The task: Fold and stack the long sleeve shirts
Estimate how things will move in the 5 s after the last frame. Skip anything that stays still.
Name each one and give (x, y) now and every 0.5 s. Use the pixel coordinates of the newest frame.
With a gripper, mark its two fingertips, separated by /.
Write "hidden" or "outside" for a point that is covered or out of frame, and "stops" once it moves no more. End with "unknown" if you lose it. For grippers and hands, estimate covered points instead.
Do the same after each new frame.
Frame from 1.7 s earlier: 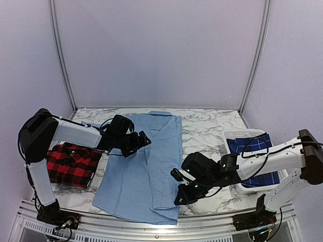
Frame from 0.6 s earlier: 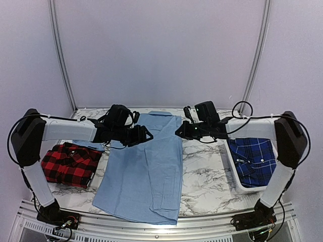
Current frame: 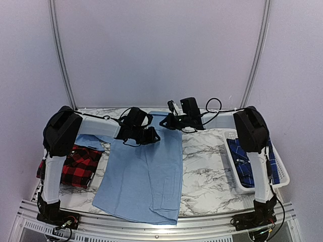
light blue long sleeve shirt: (141, 167) (141, 167) (141, 167) (141, 167) (143, 166) (151, 160) (154, 158) (158, 160) stops
robot's left gripper: (156, 140)/(159, 139) (153, 144)/(155, 143) (151, 144)/(155, 143) (149, 130)/(153, 130) (136, 133)/(141, 132) (132, 150)/(137, 150) (131, 177)/(136, 178) (131, 189)/(136, 191) (129, 180)/(136, 181) (92, 143)/(101, 140) (87, 149)/(94, 142)
robot's right gripper: (161, 124)/(161, 124) (166, 124)/(166, 124) (165, 116)/(169, 117) (167, 134)/(170, 135) (172, 140)/(176, 141) (186, 127)/(190, 129) (183, 135)/(188, 135) (182, 163)/(188, 163) (188, 164)/(194, 164) (181, 136)/(189, 136) (184, 116)/(193, 116)

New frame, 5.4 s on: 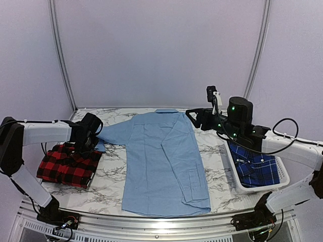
robot's left gripper: (87, 152)/(92, 144) (88, 148)/(90, 145) (89, 140)/(89, 140) (101, 123)/(101, 123) (137, 121)/(137, 121) (143, 125)/(143, 125) (145, 125)/(145, 125) (130, 115)/(140, 113) (122, 144)/(130, 142) (115, 184)/(122, 183) (114, 194)/(123, 194)
robot's right gripper: (186, 112)/(195, 111) (186, 113)/(195, 113) (186, 114)/(194, 113) (179, 120)/(187, 118) (148, 131)/(154, 126) (141, 135)/(146, 131) (145, 131)/(146, 131) (159, 126)/(159, 126) (185, 110)/(185, 110) (186, 112)/(186, 112) (175, 103)/(175, 103)

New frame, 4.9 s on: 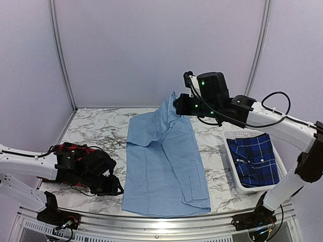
light blue long sleeve shirt: (165, 162) (165, 161) (166, 161) (167, 159) (171, 156) (178, 153) (180, 154) (181, 154) (181, 158) (180, 164) (178, 167)
robot's left gripper: (115, 192)/(123, 192) (114, 203)/(122, 203) (123, 209)/(127, 209) (127, 209)/(127, 209) (153, 201)/(153, 201) (173, 204)/(173, 204) (173, 208)/(173, 208) (174, 210)/(174, 210) (167, 203)/(179, 206) (137, 154)/(146, 151) (137, 153)/(146, 150)
robot's right gripper: (174, 103)/(174, 103) (178, 104)/(178, 104) (180, 101)/(180, 101) (181, 97)/(181, 97) (192, 88)/(192, 88) (215, 84)/(215, 84) (214, 89)/(214, 89) (218, 89)/(218, 89) (216, 96)/(216, 96) (201, 126)/(201, 126) (187, 168)/(187, 168)

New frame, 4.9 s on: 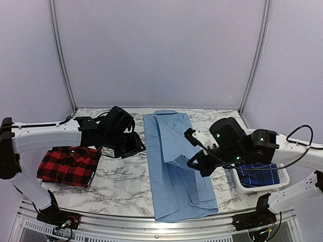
light blue long sleeve shirt: (178, 167) (178, 168) (178, 168) (178, 168) (178, 168) (178, 168) (178, 168) (178, 168) (165, 164) (155, 163) (155, 166)
robot's left gripper: (137, 152)/(145, 149) (139, 156)/(147, 152) (138, 157)/(146, 154) (139, 158)/(147, 155) (141, 159)/(148, 157) (141, 154)/(146, 153) (144, 157)/(148, 156) (147, 158)/(148, 158) (141, 153)/(141, 153) (129, 148)/(129, 148) (126, 155)/(129, 154)
robot's right gripper: (188, 164)/(188, 164) (181, 181)/(181, 181) (176, 179)/(176, 179) (172, 189)/(175, 186) (180, 165)/(191, 161) (190, 154)/(200, 151) (189, 154)/(199, 152) (188, 154)/(198, 152) (186, 150)/(196, 148) (182, 153)/(192, 151) (176, 161)/(185, 159)

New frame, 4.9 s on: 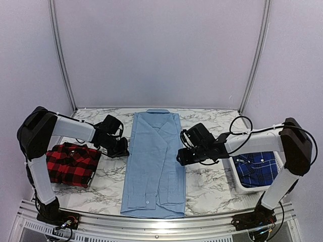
robot's left gripper: (128, 154)/(129, 154) (121, 163)/(126, 161) (125, 190)/(128, 190) (122, 194)/(125, 194) (117, 198)/(125, 197) (116, 203)/(125, 202) (121, 206)/(128, 205) (126, 209)/(131, 208) (128, 209)/(128, 208) stops
robot's right gripper: (177, 159)/(187, 157) (173, 175)/(181, 173) (173, 212)/(179, 210) (177, 215)/(183, 214) (184, 202)/(193, 203) (181, 199)/(188, 200) (179, 203)/(186, 204) (179, 203)/(185, 204) (181, 204)/(184, 204) (179, 203)/(183, 203) (180, 200)/(184, 201)

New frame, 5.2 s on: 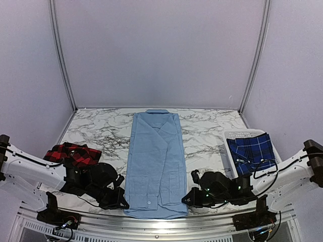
light blue long sleeve shirt: (156, 166) (158, 153) (158, 145) (158, 143) stops
robot's left gripper: (128, 207)/(128, 207) (136, 177)/(136, 177) (137, 153)/(137, 153) (136, 146)/(136, 146) (136, 144)/(136, 144) (126, 139)/(139, 133) (128, 136)/(137, 132) (129, 138)/(137, 135) (129, 139)/(137, 135) (131, 138)/(138, 136) (133, 141)/(136, 140)
robot's right gripper: (182, 200)/(182, 200) (180, 173)/(180, 173) (179, 150)/(179, 150) (179, 147)/(179, 147) (180, 146)/(180, 146) (179, 136)/(189, 138) (171, 137)/(173, 137) (165, 144)/(167, 144) (163, 143)/(169, 143) stops

